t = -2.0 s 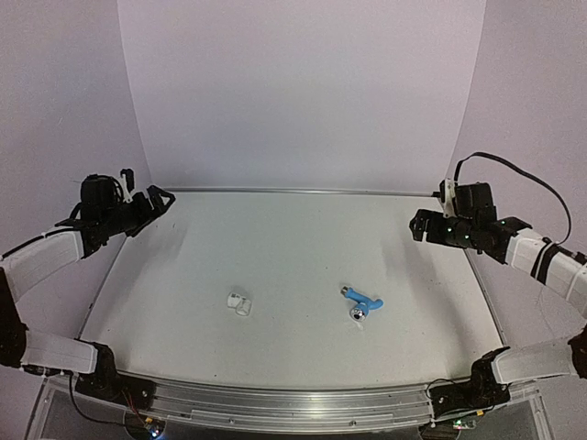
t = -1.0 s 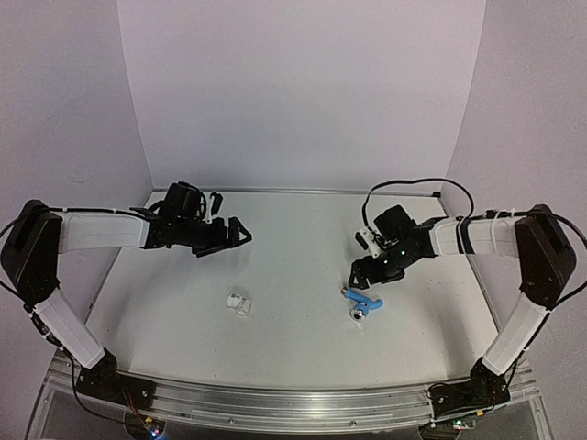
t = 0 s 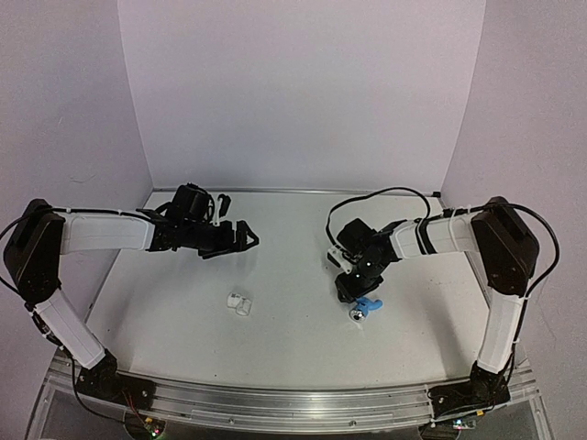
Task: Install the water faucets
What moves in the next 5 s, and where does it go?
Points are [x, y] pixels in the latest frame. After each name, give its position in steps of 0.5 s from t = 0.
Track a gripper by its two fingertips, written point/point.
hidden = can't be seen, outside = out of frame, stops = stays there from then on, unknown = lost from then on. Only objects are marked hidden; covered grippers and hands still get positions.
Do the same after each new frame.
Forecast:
blue water faucet: [361, 302] [360, 304] [355, 293] [340, 262] [326, 245] [327, 247] [329, 250] [330, 252] [328, 255] [326, 257] [298, 201]
left gripper: [259, 242]/[257, 239] [259, 242]/[257, 239] [260, 243]/[259, 240] [272, 225]/[271, 221] [308, 243]/[307, 238] [318, 249]/[318, 244] [328, 256]/[329, 251] [332, 259]/[332, 255] [330, 261]/[329, 258] [327, 264]/[326, 260] [297, 213]/[296, 211]
right gripper: [344, 301]/[345, 290] [344, 297]/[346, 290] [337, 281]/[340, 277] [327, 244]/[331, 239] [319, 222]/[323, 217] [319, 225]/[323, 219] [319, 229]/[324, 224] [318, 231]/[322, 226] [313, 233]/[318, 227] [306, 235]/[312, 229] [322, 201]/[322, 198]

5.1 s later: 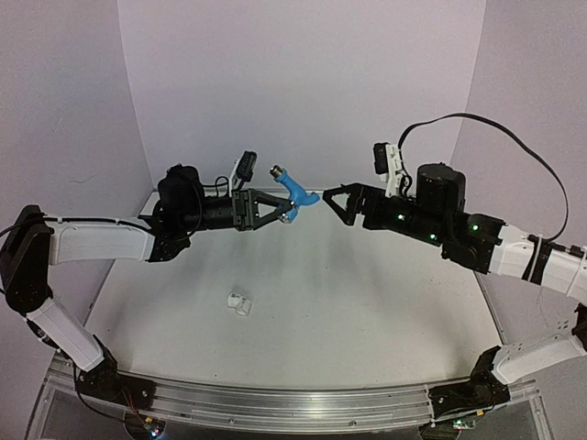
blue water faucet: [294, 193] [300, 184] [306, 192] [306, 212] [348, 238] [360, 262] [324, 277] [315, 274] [312, 268] [309, 257] [316, 260]
left gripper: [293, 205]/[292, 203] [298, 196]/[297, 194] [303, 203]/[302, 202] [289, 223]/[283, 208] [263, 211]/[261, 207] [260, 242]/[259, 239] [285, 260]/[285, 257] [293, 267]/[292, 263] [291, 263]/[291, 259] [287, 251]/[287, 248] [285, 251]/[284, 249]
right gripper: [324, 196]/[324, 193] [304, 185]/[305, 181] [297, 184]/[301, 180] [294, 200]/[298, 196] [335, 229]/[341, 225] [343, 253]/[349, 249] [309, 271]/[310, 268] [299, 269]/[300, 265] [296, 264]/[297, 260] [293, 256]/[295, 251] [301, 257]/[303, 253]

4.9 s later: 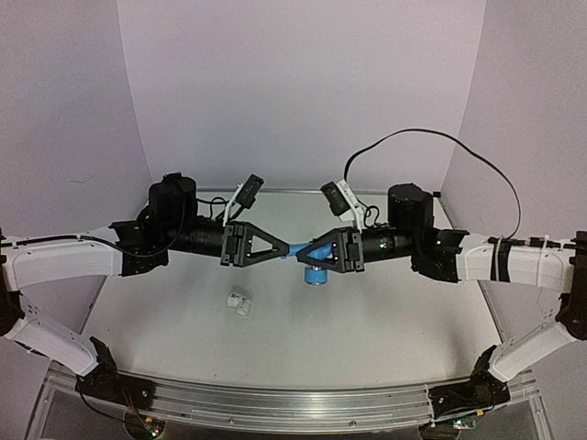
blue water faucet: [311, 258] [347, 267] [357, 271] [360, 272] [360, 272] [357, 272] [355, 268] [358, 263] stops
white pipe elbow fitting: [239, 303] [239, 303] [239, 303] [239, 303] hidden hidden [276, 272] [287, 293] [289, 300] stops
left gripper: [289, 250]/[289, 247] [256, 259]/[255, 255] [247, 287]/[228, 285] [254, 307]/[224, 307] [254, 312]/[229, 311] [252, 311]/[233, 309] [284, 282]/[277, 276] [295, 298]/[289, 291] [296, 305]/[290, 298] [283, 315]/[287, 302] [243, 318]/[254, 302]
right gripper: [296, 257]/[298, 252] [334, 263]/[339, 257] [345, 267]/[350, 261] [348, 268]/[353, 262] [347, 268]/[352, 262] [345, 268]/[350, 261] [343, 264]/[349, 258] [345, 258]/[351, 252] [346, 257]/[351, 250] [346, 258]/[351, 252] [350, 256]/[356, 250]

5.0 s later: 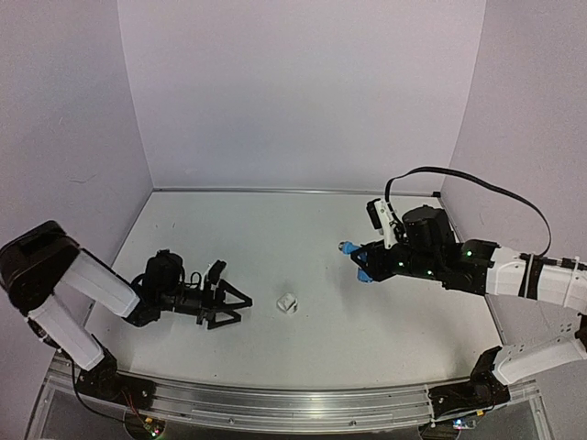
blue water faucet: [362, 260] [363, 259] [366, 259] [367, 260] [369, 261] [372, 260] [391, 246] [364, 222] [343, 218] [336, 206] [330, 203]
white pipe elbow fitting: [287, 303] [287, 303] [287, 303] [287, 303] [287, 303] [286, 298] [275, 258] [267, 249] [263, 236] [268, 212] [270, 201]
left gripper: [240, 318]/[252, 302] [259, 256]/[266, 245] [299, 303]/[271, 292] [299, 307]/[276, 296] [296, 311]/[278, 300] [295, 304]/[279, 295] [289, 263]/[274, 260] [286, 246]/[274, 258] [281, 226]/[274, 248] [285, 199]/[281, 223] [287, 188]/[284, 213]
right gripper: [350, 256]/[356, 249] [352, 255]/[358, 248] [355, 255]/[360, 248] [356, 255]/[361, 249] [358, 256]/[363, 250] [361, 255]/[367, 248] [380, 243]/[387, 235] [353, 222]/[358, 212] [334, 219]/[338, 208] [326, 209]/[331, 195] [319, 207]/[325, 192]

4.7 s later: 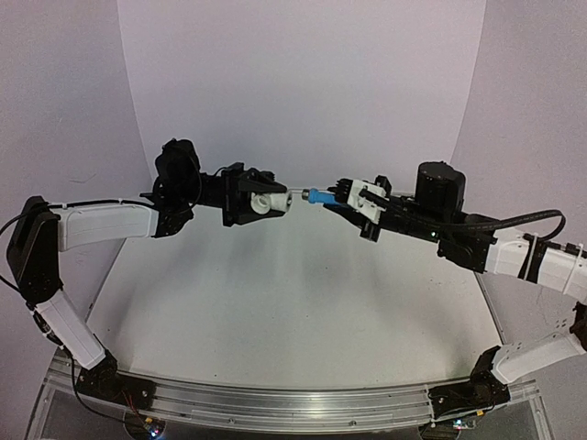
blue water faucet: [333, 202] [328, 203] [323, 205] [319, 204] [317, 203] [315, 204] [313, 207] [311, 213] [310, 214] [308, 213] [305, 211]
white pipe elbow fitting: [271, 202] [270, 200] [270, 199] [267, 197] [265, 196] [265, 197] [266, 199] [266, 204] [265, 202] [263, 198] [260, 195]
left gripper: [287, 189]/[284, 214] [287, 188]/[284, 212] [287, 186]/[284, 211] [284, 183]/[281, 208] [282, 182]/[279, 208] [282, 184]/[280, 209] [283, 186]/[280, 211] [283, 191]/[280, 214] [281, 190]/[280, 206] [280, 189]/[280, 194] [277, 190]/[277, 194]
right gripper: [323, 205]/[328, 191] [317, 208]/[322, 193] [312, 211]/[316, 195] [307, 210]/[312, 193] [305, 208]/[310, 191] [303, 209]/[307, 192] [301, 212]/[306, 196] [300, 217]/[306, 202] [298, 217]/[306, 202] [296, 214]/[305, 200] [293, 213]/[302, 197]

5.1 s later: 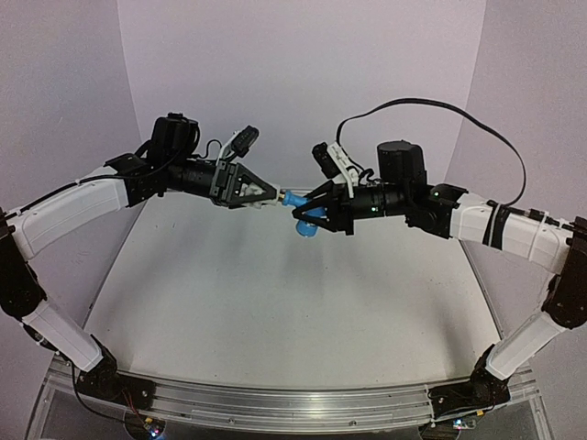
blue water faucet: [305, 212] [305, 212] [301, 222] [301, 225] [299, 219] [299, 212] [303, 222] [309, 234] [308, 219] [302, 209] [299, 202]
white pipe elbow fitting: [260, 195] [260, 197] [257, 207] [256, 209] [254, 201] [254, 192] [259, 201] [263, 216] hidden [260, 192] [258, 191]
left gripper: [276, 191]/[276, 195] [274, 194]/[274, 200] [272, 208]/[271, 213] [266, 202]/[269, 218] [263, 192]/[267, 213] [267, 182]/[268, 206] [274, 191]/[271, 216] [278, 205]/[274, 230] [279, 191]/[275, 216] [275, 183]/[274, 207] [271, 180]/[273, 203]
right gripper: [292, 213]/[302, 198] [293, 214]/[301, 199] [289, 224]/[298, 209] [289, 227]/[297, 212] [287, 220]/[295, 206] [287, 213]/[295, 199] [293, 223]/[300, 209] [297, 235]/[304, 223] [294, 219]/[301, 207] [289, 203]/[295, 193] [287, 193]/[294, 196]

